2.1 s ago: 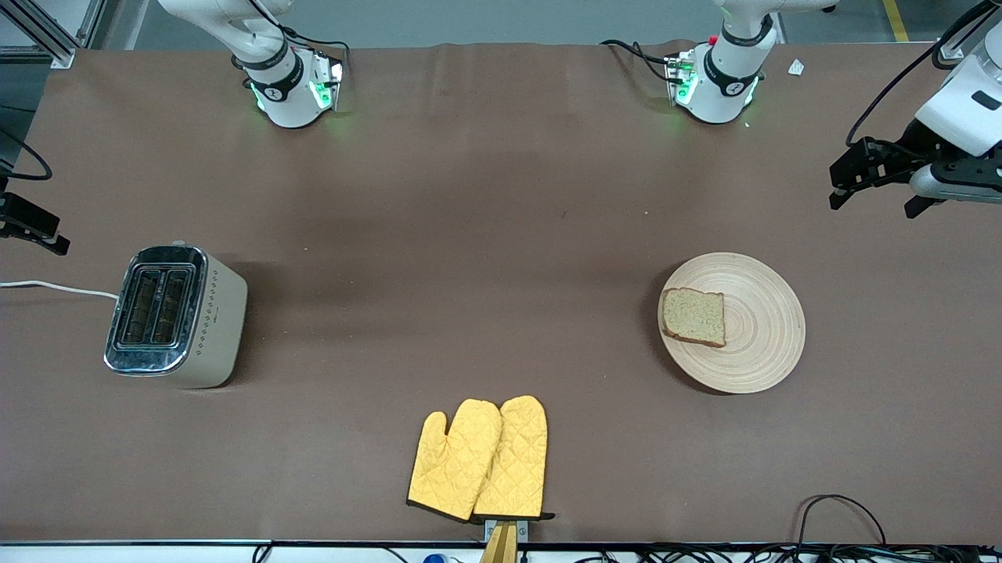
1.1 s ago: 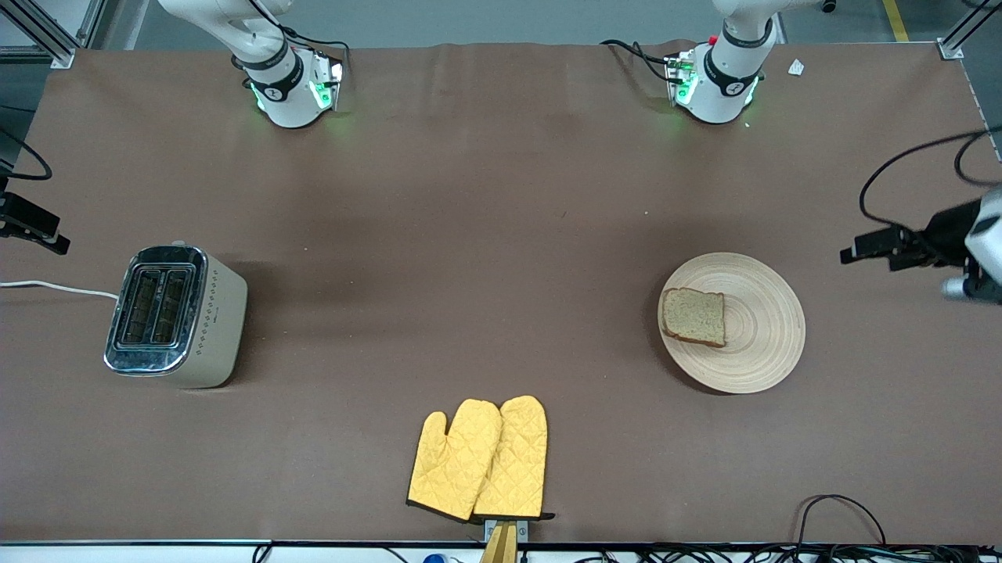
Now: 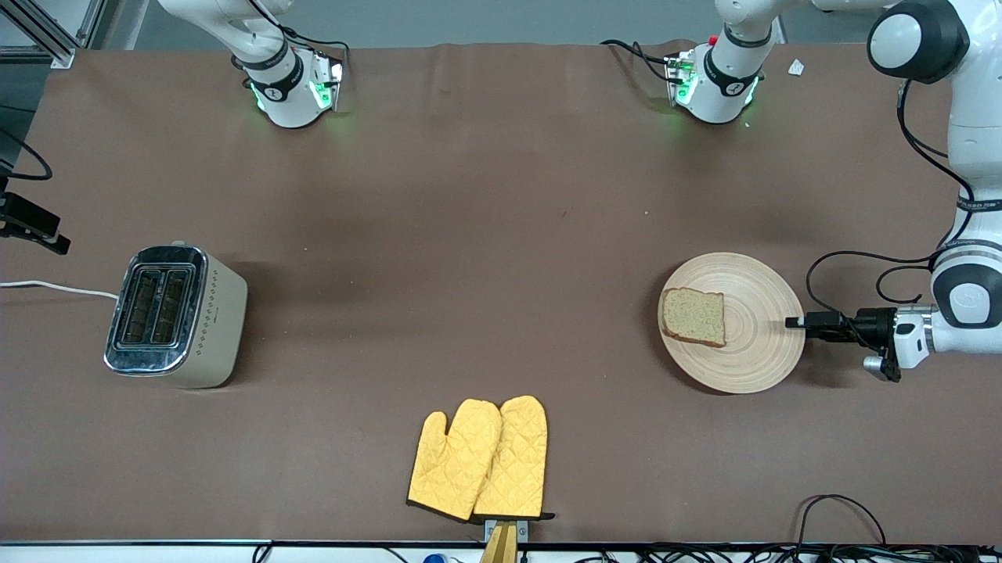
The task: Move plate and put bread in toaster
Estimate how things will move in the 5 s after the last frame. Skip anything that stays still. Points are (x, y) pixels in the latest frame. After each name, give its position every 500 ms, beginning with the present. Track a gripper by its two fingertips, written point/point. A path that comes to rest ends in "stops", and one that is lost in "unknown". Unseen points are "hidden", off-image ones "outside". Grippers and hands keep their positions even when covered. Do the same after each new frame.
round wooden plate: (731, 322) (730, 322) (650, 320) (518, 322) (438, 312) (427, 310) stops
slice of bread: (694, 316) (691, 314) (611, 308) (481, 313) (404, 306) (395, 302) stops
robot's left gripper: (787, 322)/(799, 331) (785, 327)/(787, 329) (712, 332)/(713, 334) (564, 337)/(566, 339) (482, 315)/(485, 316) (475, 321)/(487, 326) (574, 344)/(597, 354) (702, 353)/(736, 371) (780, 290)/(836, 313) (851, 255)/(915, 274) (819, 198)/(890, 202)
robot's right gripper: outside/(64, 249) outside/(66, 247) outside/(66, 247) outside/(67, 246) (6, 245)/(74, 242) (42, 239)/(105, 237) (198, 294)/(246, 296) (318, 281)/(358, 289) (331, 280)/(368, 291) (344, 284)/(371, 293) (348, 285)/(371, 293)

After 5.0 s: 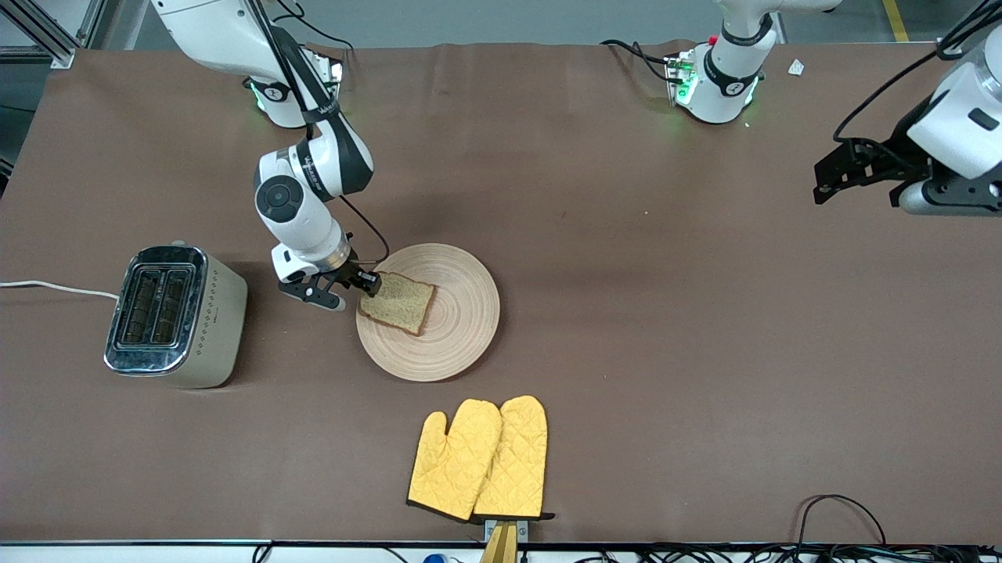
slice of bread: (396, 302) (396, 302) (394, 302) (373, 298) (295, 291) (201, 288) (158, 291) (158, 304) hidden hidden (160, 311)
robot's right gripper: (348, 285)/(371, 293) (351, 289)/(371, 296) (358, 293)/(366, 295) (350, 290)/(351, 291) (264, 270)/(265, 270) (151, 276)/(153, 276) (67, 279)/(69, 279) (97, 286)/(99, 286) (112, 293)/(114, 294) (119, 310)/(125, 311) (127, 312)/(179, 323)

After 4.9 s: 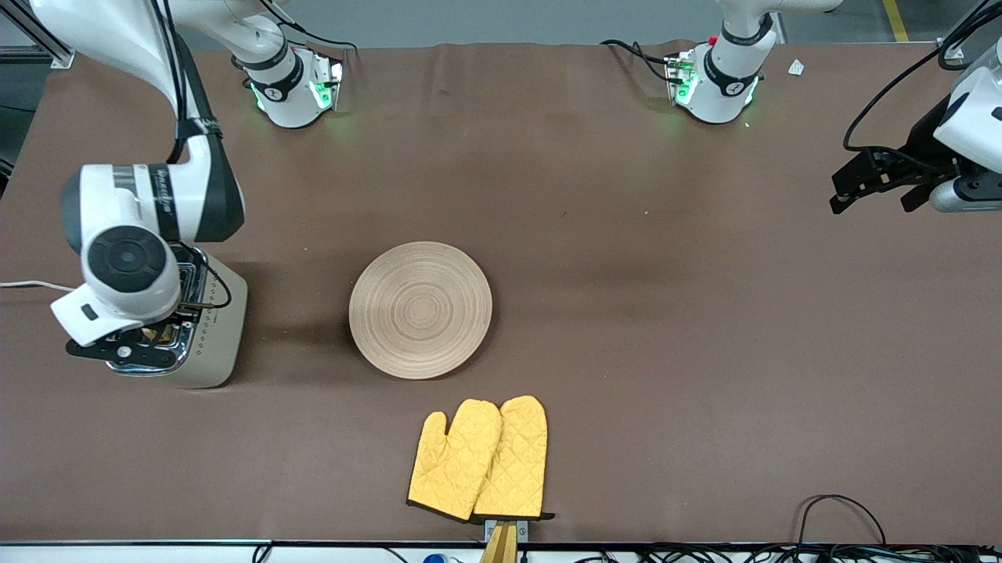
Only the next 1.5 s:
robot's right gripper: (126, 313)/(173, 322) (69, 284)/(132, 300) (43, 216)/(111, 217) (30, 217)/(100, 214)

